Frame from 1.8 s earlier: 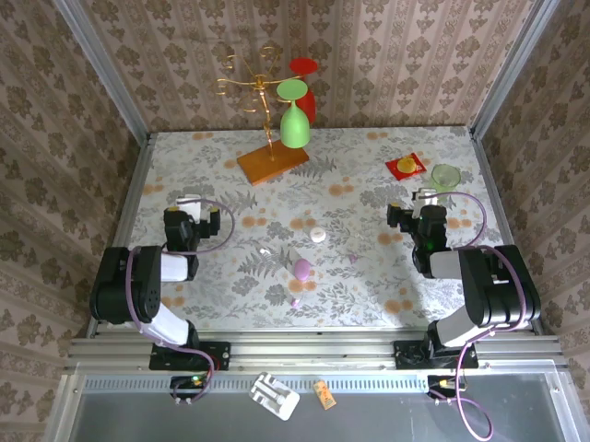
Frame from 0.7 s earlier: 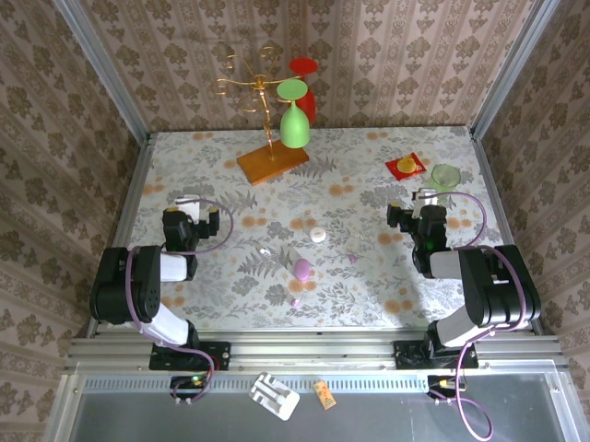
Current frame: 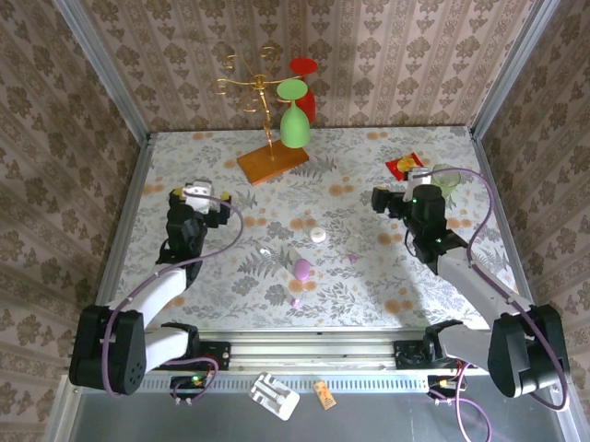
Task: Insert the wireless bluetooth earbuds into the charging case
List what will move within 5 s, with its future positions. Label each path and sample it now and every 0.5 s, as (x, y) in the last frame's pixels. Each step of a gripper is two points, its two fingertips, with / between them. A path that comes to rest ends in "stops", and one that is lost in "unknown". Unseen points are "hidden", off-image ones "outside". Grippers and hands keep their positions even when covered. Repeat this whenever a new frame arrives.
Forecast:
white round charging case: (317, 235) hidden (317, 235) (318, 235) (320, 235) (319, 234) (320, 234) (320, 234) (320, 234) (327, 216) (329, 202)
robot's left gripper: (187, 189)/(222, 193) (211, 193)/(244, 202) (212, 195)/(245, 203) (212, 200)/(245, 209) (212, 201)/(245, 210) (214, 201)/(247, 211) (216, 201)/(248, 211) (217, 201)/(249, 212) (218, 201)/(251, 211) (250, 200)/(279, 215) (291, 205)/(315, 216)
robot's right gripper: (380, 188)/(413, 188) (316, 235)/(347, 230) (304, 233)/(331, 224) (310, 235)/(330, 225) (312, 236)/(326, 229) (310, 236)/(327, 228) (310, 231)/(328, 226) (310, 231)/(327, 227) (312, 232)/(326, 228) (322, 216)/(336, 215) (321, 194)/(336, 195)

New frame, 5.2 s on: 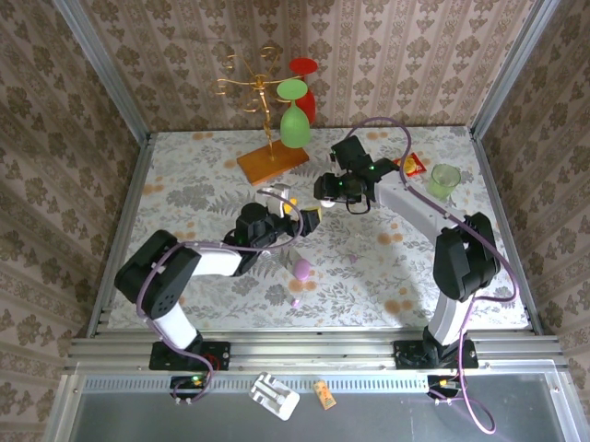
white round charging case: (327, 200) (325, 200) (324, 200) (324, 200) (326, 201) (322, 200) (319, 200) (321, 201) (323, 208) (321, 210) (319, 212)
robot's left gripper: (297, 200)/(319, 209) (310, 196)/(323, 201) (318, 196)/(324, 199) (320, 197)/(323, 198) (321, 200)/(323, 201) (314, 196)/(316, 199) (316, 199)/(317, 203) (319, 203)/(320, 207) (321, 204)/(322, 208) (321, 204)/(322, 209) (307, 199)/(310, 216)
robot's right gripper: (319, 193)/(334, 195) (315, 193)/(329, 195) (314, 192)/(328, 195) (315, 192)/(330, 195) (320, 183)/(340, 188) (331, 196)/(338, 188) (326, 204)/(329, 195) (326, 203)/(330, 193) (326, 206)/(329, 198) (328, 207)/(329, 203) (327, 211)/(328, 207)

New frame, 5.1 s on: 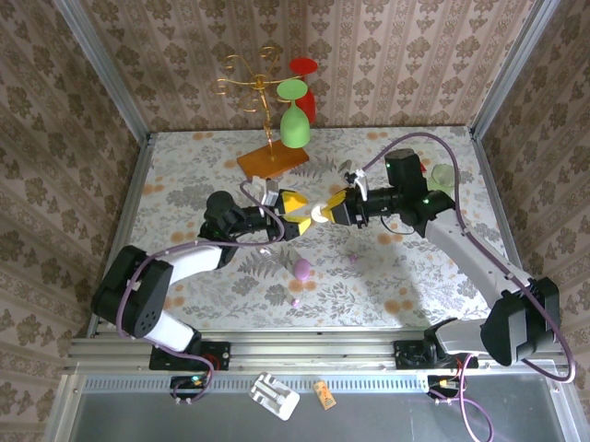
white round charging case: (319, 213) (310, 218) (306, 218) (307, 217) (307, 216) (307, 215) (307, 216) (306, 219) (302, 219) (285, 207) (272, 199)
robot's left gripper: (307, 202)/(310, 220) (305, 216)/(307, 231) (307, 217)/(308, 230) (307, 218)/(308, 229) (309, 216)/(309, 226) (310, 216)/(311, 225) (310, 218)/(310, 223) (309, 222)/(309, 227) (307, 224)/(307, 229) (285, 210)/(286, 216) (272, 200)/(274, 205)
robot's right gripper: (324, 211)/(325, 208) (311, 218)/(312, 214) (309, 219)/(310, 216) (311, 217)/(312, 213) (311, 216)/(312, 213) (311, 216)/(312, 213) (311, 218)/(313, 211) (313, 211)/(321, 196) (316, 212)/(326, 191) (325, 202)/(345, 194) (330, 223)/(347, 220)

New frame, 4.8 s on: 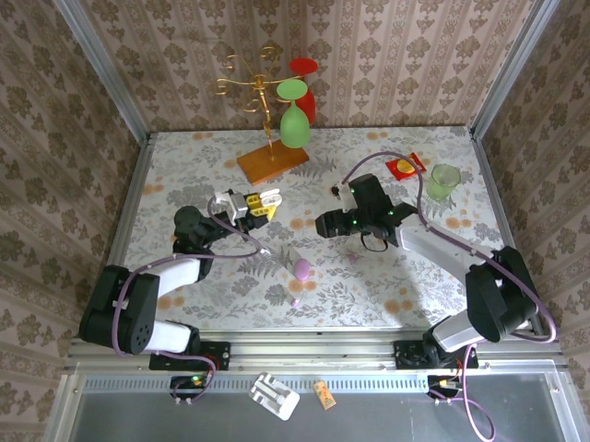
white round charging case: (271, 198) (274, 201) (280, 209) (283, 212) (283, 212) (283, 212) (282, 211) (282, 211) (281, 210) stops
white earbud: (357, 235) (357, 235) (357, 235) hidden (357, 235) (356, 236) (355, 237) (354, 238) (350, 240) (345, 242) (339, 244)
robot's left gripper: (272, 200)/(274, 205) (277, 205)/(279, 210) (283, 213)/(285, 218) (284, 213)/(285, 219) (284, 214)/(285, 219) (283, 213)/(285, 219) stops
robot's right gripper: (319, 224)/(338, 220) (350, 221)/(364, 218) (355, 232)/(366, 228) (357, 236)/(365, 233) (367, 236)/(376, 232) (367, 228)/(377, 224) (355, 230)/(365, 229) (355, 233)/(362, 232) (347, 235)/(353, 234) (330, 240)/(336, 242) (334, 237)/(344, 237)

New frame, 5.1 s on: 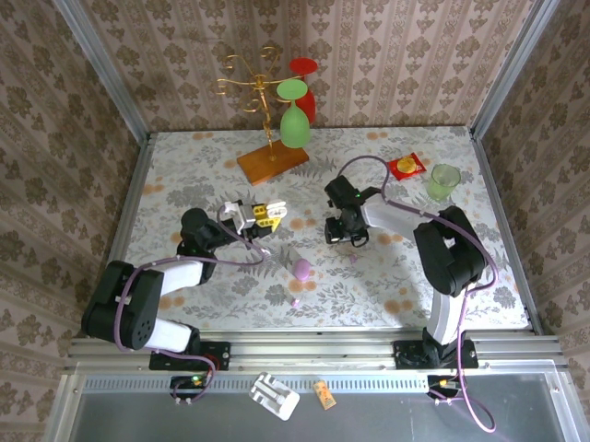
white round charging case: (277, 209) (275, 209) (274, 209) (268, 208) (268, 209) (268, 209) (268, 210) (270, 210) (277, 210) (285, 209) (288, 207)
robot's left gripper: (277, 211)/(279, 217) (275, 211)/(277, 217) (275, 211)/(277, 217) (268, 209)/(271, 214) (268, 210)/(271, 216) (268, 211)/(271, 216) (269, 211)/(271, 216) (269, 212)/(271, 217) (274, 211)/(277, 216) (287, 211)/(289, 216) (289, 211)/(291, 215)
robot's right gripper: (333, 238)/(344, 237) (328, 239)/(341, 236) (329, 247)/(340, 245) (330, 238)/(342, 234) (330, 242)/(339, 239) (331, 243)/(340, 240) (333, 242)/(340, 241) (333, 241)/(339, 239) (324, 217)/(329, 216) (306, 197)/(311, 195) (290, 198)/(294, 195)

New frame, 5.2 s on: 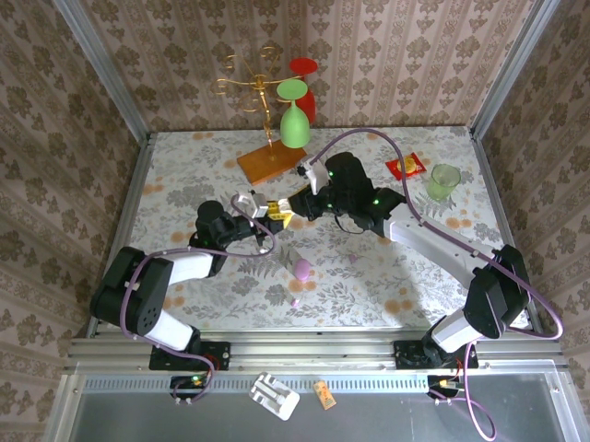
white round charging case: (288, 206) (287, 205) (286, 203) (286, 201) (285, 198) (284, 195) (283, 193) (283, 193) (279, 194) (265, 192) (255, 188)
white earbud: hidden hidden hidden hidden hidden (288, 195) (286, 195) (285, 195) (282, 196) (269, 193) (259, 189)
robot's left gripper: (288, 209)/(290, 214) (289, 208)/(291, 212) (289, 207)/(291, 211) (288, 204)/(290, 208) (288, 202)/(290, 206) (285, 199)/(288, 203) (285, 198)/(287, 202) (284, 197)/(286, 201) (284, 200)/(287, 204) (265, 193)/(268, 197) (252, 192)/(256, 197)
robot's right gripper: (289, 200)/(293, 197) (288, 199)/(291, 196) (288, 198)/(292, 195) (288, 197)/(291, 195) (286, 200)/(294, 194) (282, 202)/(300, 191) (290, 199)/(306, 191) (294, 197)/(310, 189) (294, 191)/(310, 184) (314, 191)/(332, 190) (281, 220)/(296, 216)

